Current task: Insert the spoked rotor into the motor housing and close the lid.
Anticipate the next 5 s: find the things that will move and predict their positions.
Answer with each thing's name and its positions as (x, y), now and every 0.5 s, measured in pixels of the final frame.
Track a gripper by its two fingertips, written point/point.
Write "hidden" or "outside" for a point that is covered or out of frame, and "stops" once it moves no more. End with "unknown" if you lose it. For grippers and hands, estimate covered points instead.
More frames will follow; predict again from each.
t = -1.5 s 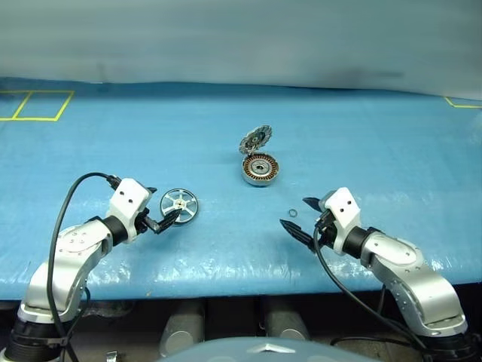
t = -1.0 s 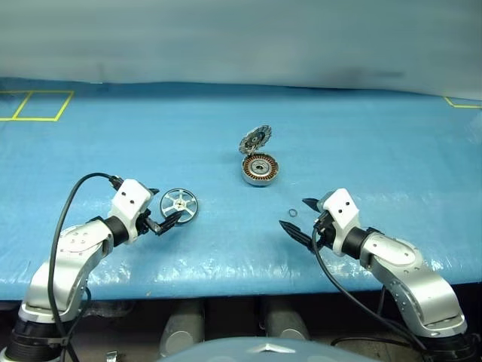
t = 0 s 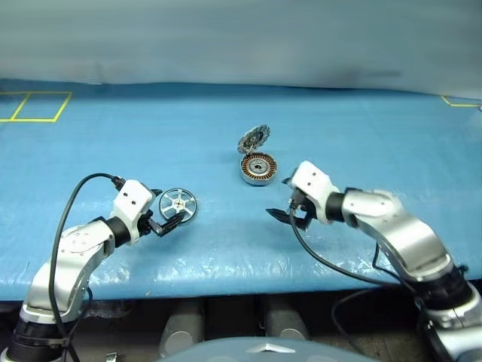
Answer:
motor housing with copper coils: (260, 169) (258, 169) (256, 169) (255, 169) (255, 169) (251, 173) (240, 187) (228, 201) (221, 210) (228, 209) (226, 208)
round metal motor lid: (254, 140) (252, 139) (251, 139) (250, 139) (251, 140) (252, 145) (239, 157) (226, 169) (218, 178) (224, 176) (221, 176)
left gripper: (163, 192)/(187, 212) (166, 194)/(190, 215) (170, 196)/(193, 217) (174, 198)/(197, 219) (174, 197)/(198, 219) (176, 197)/(199, 219) (176, 197)/(199, 219) (177, 197)/(199, 219) stops
right gripper: (266, 210)/(282, 182) (260, 201)/(271, 170) (254, 192)/(259, 159) (248, 184)/(251, 151) (251, 191)/(254, 157) (245, 188)/(251, 159) (234, 207)/(242, 172) (224, 227)/(233, 185) (218, 237)/(230, 191) (251, 214)/(266, 185) (269, 206)/(295, 195)

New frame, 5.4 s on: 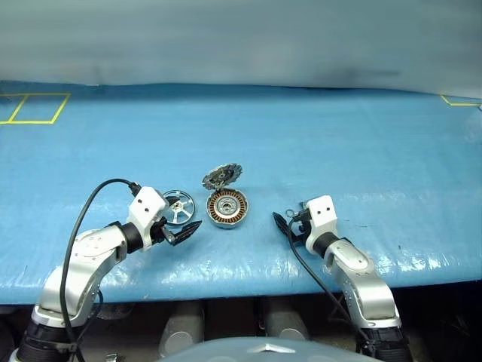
small metal washer: (290, 213) (288, 212) (249, 183) (240, 190) (231, 198) (225, 204) stops
right gripper: (273, 213)/(300, 203) (282, 210)/(292, 207) (245, 186)/(252, 179) (235, 193)/(243, 186) (225, 200)/(234, 193) (215, 207)/(231, 196) (218, 206)/(229, 199) (221, 205)/(226, 202) (223, 205)/(227, 202) stops

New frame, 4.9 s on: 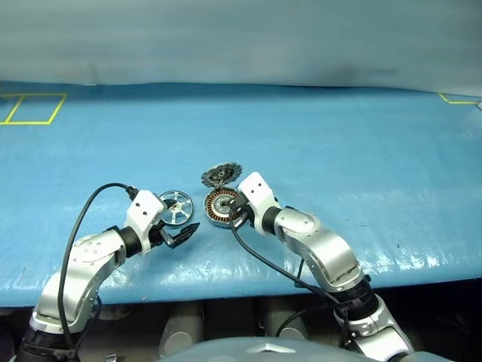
left gripper: (177, 201)/(200, 222) (174, 185)/(189, 212) (171, 170)/(178, 202) (170, 163)/(168, 196) (178, 184)/(170, 204) (178, 197)/(169, 210) (178, 199)/(169, 213) (181, 196)/(166, 217) (181, 196)/(163, 217) (181, 198)/(163, 220) (177, 202)/(166, 216)
right gripper: (227, 204)/(230, 201) (225, 207)/(228, 204) (223, 211)/(225, 208) (223, 215)/(225, 212) (231, 216)/(232, 213) (233, 216)/(235, 213) (233, 216)/(234, 213) (234, 213)/(236, 211) stops

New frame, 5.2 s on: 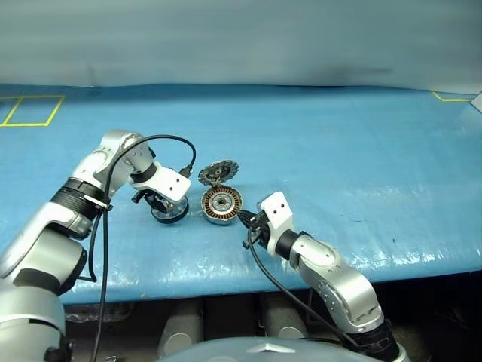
spoked rotor: (169, 206) (157, 195) (183, 196) (218, 198) (215, 198) (218, 198) (218, 198) (220, 199) (221, 201) stops
left gripper: (173, 205)/(167, 213) (160, 195)/(154, 202) (184, 195)/(179, 203) (218, 198)/(215, 205) (217, 195)/(212, 203) (219, 196)/(215, 204) (219, 197)/(213, 204) (219, 198)/(213, 206) (221, 201)/(213, 209) (217, 202)/(213, 208) (214, 203)/(214, 208)
right gripper: (237, 213)/(239, 211) (234, 213)/(236, 211) (239, 215)/(241, 213) (246, 216)/(248, 214) (249, 220)/(250, 218) (248, 221)/(249, 219) (249, 220)/(251, 218) (250, 220)/(252, 218) (252, 221)/(253, 219) (248, 210)/(249, 208) (244, 200)/(246, 197)

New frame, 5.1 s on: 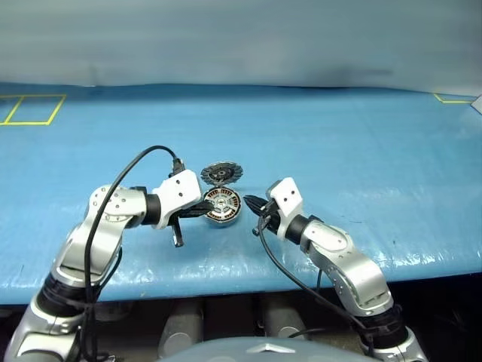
round metal motor lid: (221, 173) (225, 173) (225, 173) (225, 173) (226, 174) (227, 182) (227, 196) (227, 203) stops
left gripper: (213, 203)/(214, 207) (198, 198)/(199, 201) (185, 171)/(187, 173) (201, 135)/(202, 138) (225, 146)/(226, 149) (231, 169)/(231, 172) (232, 188)/(232, 191) (232, 198)/(231, 200) (230, 186)/(230, 189) (199, 190)/(200, 192) (201, 207)/(203, 209)
right gripper: (243, 198)/(245, 195) (220, 196)/(222, 193) (219, 204)/(221, 201) (232, 221)/(234, 219) (242, 227)/(244, 225) (245, 225)/(247, 224) (246, 224)/(248, 222) (250, 217)/(256, 212) (247, 195)/(270, 179) (219, 208)/(236, 183) (215, 208)/(230, 186)

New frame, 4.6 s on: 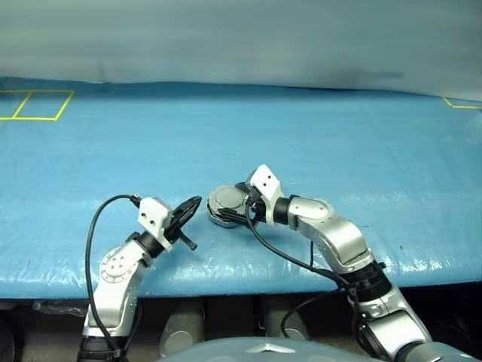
left gripper: (200, 196)/(202, 198) (202, 210)/(203, 212) (203, 215)/(204, 217) (204, 215)/(205, 218) (205, 216)/(206, 218) (205, 217)/(206, 219) (205, 218)/(206, 220) (203, 204)/(206, 206) (203, 185)/(205, 187) (207, 191)/(208, 194) (212, 193)/(212, 196)
right gripper: (218, 210)/(234, 185) (214, 208)/(229, 186) (212, 207)/(226, 187) (211, 209)/(224, 188) (211, 210)/(224, 189) (212, 210)/(224, 188) (213, 210)/(224, 187) (214, 210)/(224, 187) (214, 210)/(224, 187) (213, 210)/(224, 187) (218, 214)/(230, 192)

